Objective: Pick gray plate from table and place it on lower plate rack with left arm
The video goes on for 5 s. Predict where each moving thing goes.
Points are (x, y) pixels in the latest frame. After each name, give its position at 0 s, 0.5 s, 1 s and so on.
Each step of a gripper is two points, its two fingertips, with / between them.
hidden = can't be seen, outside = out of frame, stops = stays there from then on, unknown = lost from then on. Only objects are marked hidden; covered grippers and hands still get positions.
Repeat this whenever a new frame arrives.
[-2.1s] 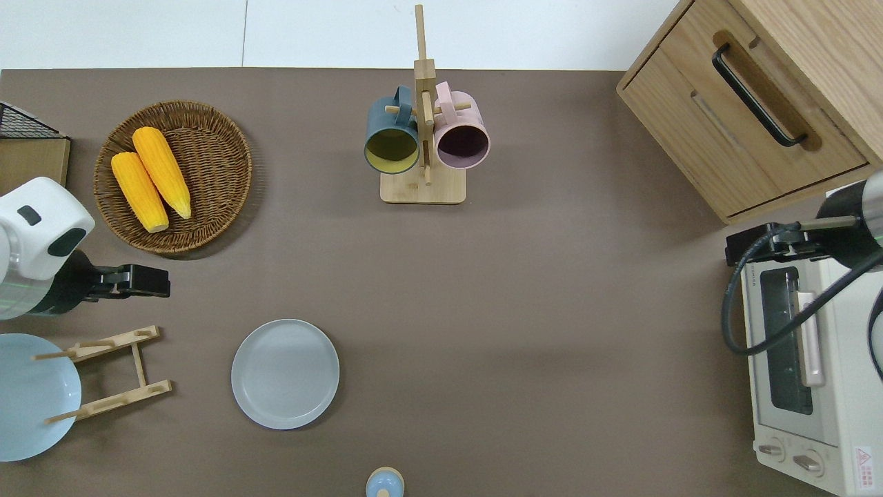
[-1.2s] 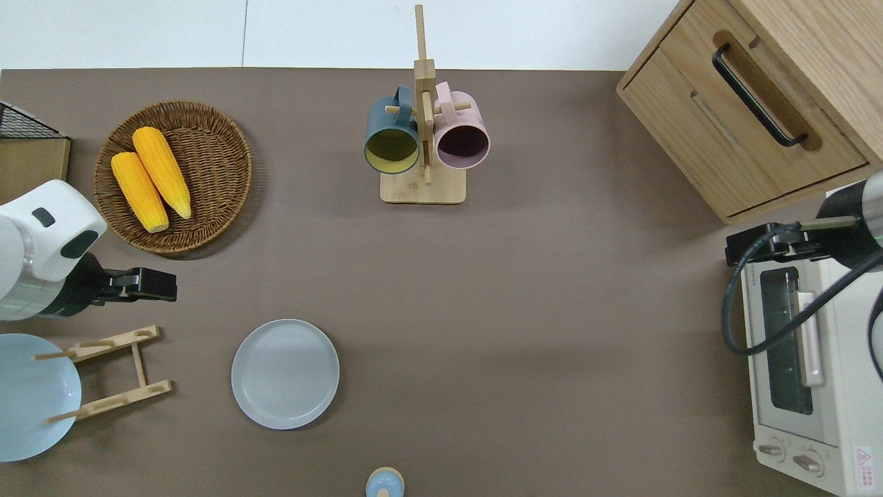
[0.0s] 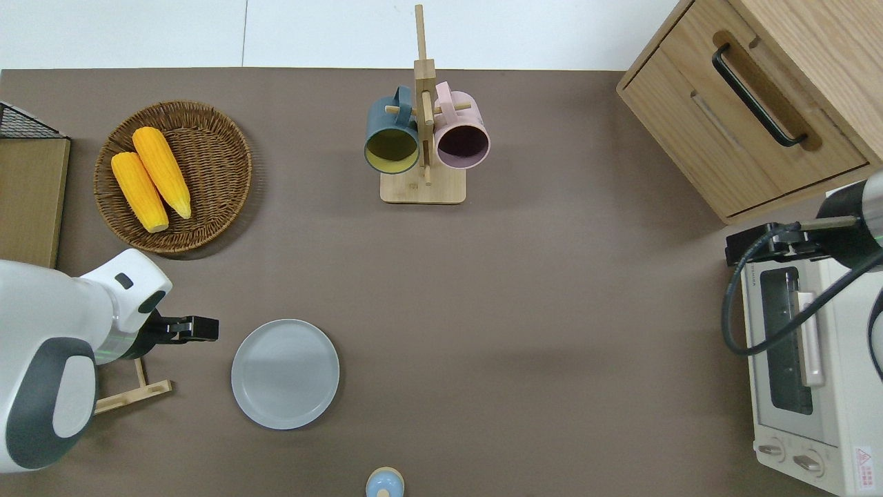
gray plate: (286, 374) (286, 374) (286, 374) (287, 373) (288, 373) (292, 370) (294, 361) (286, 359) (257, 359) (198, 367) (116, 392)
robot's left gripper: (213, 336)/(155, 341) (243, 356)/(190, 360) (258, 359)/(207, 362) (268, 357)/(219, 359) (259, 356)/(237, 357) (251, 356)/(245, 356) (250, 356)/(249, 356) (238, 357)/(237, 358) (204, 354)/(203, 354) (139, 361)/(138, 361) (32, 387)/(31, 387)

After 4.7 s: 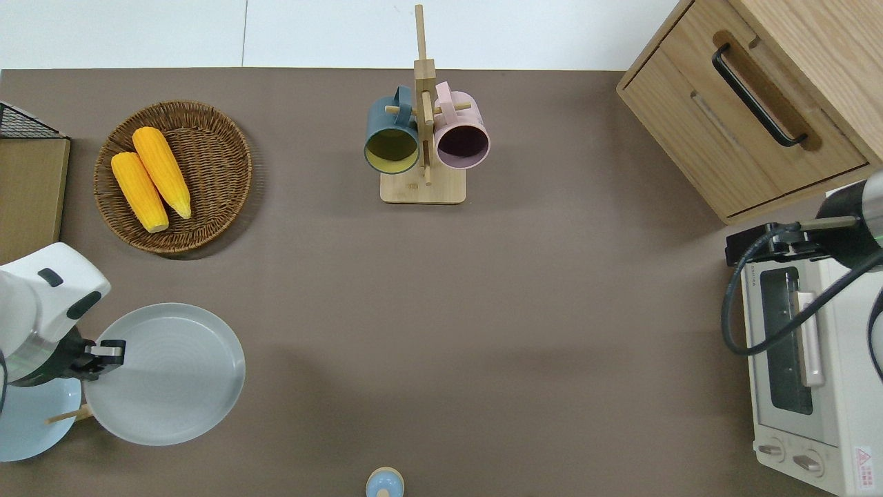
gray plate: (164, 374) (78, 405) (53, 412) (39, 415) (66, 407) (82, 394) (98, 382) (101, 376) stops
robot's left gripper: (91, 373)/(89, 374) outside outside outside outside (17, 393)/(16, 393) (35, 381)/(34, 381) (38, 379)/(37, 379) (53, 377)/(26, 379) (74, 367)/outside (113, 334)/(32, 350)

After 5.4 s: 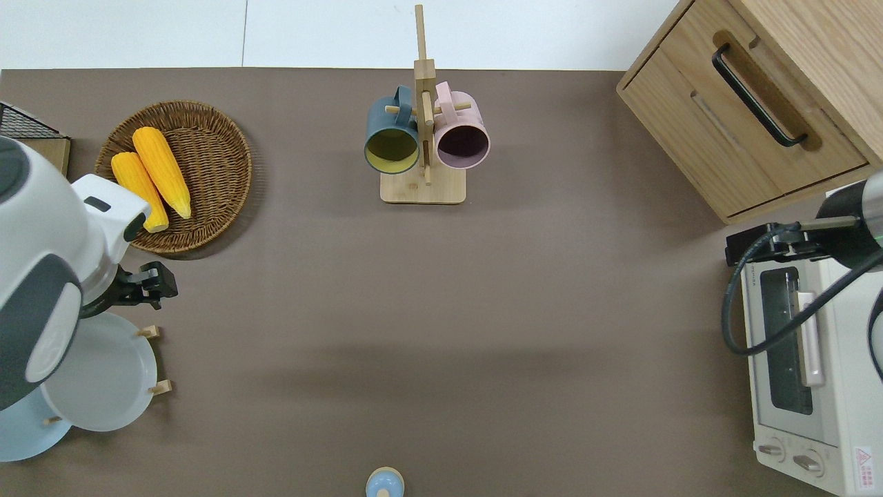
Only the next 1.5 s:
robot's left gripper: (153, 303)/(73, 323) (192, 291)/(118, 301) (202, 287)/(129, 287) (206, 290)/(135, 287)

